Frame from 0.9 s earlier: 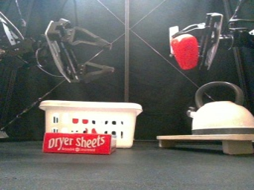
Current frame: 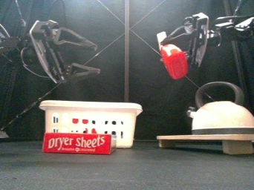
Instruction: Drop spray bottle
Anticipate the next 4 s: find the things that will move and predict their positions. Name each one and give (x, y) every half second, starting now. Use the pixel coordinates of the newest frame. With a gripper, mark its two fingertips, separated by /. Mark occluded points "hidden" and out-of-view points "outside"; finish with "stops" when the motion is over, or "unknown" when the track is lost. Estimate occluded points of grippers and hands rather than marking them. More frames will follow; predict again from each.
red spray bottle with white top: (173, 59) (171, 60) (166, 58) (160, 59) (158, 79) (152, 108) (149, 120) (150, 120) (151, 120)
robot's left gripper: (96, 66)/(91, 45) (96, 71)/(94, 50) (96, 71)/(93, 50) (96, 71)/(93, 50) (96, 71)/(93, 50) (95, 72)/(92, 52) stops
robot's right gripper: (166, 36)/(165, 56) (160, 31)/(160, 49) (152, 38)/(157, 52) (152, 29)/(157, 46) (149, 44)/(155, 58) (132, 83)/(146, 90) (139, 94)/(154, 99) (141, 93)/(157, 99) (147, 91)/(163, 98)

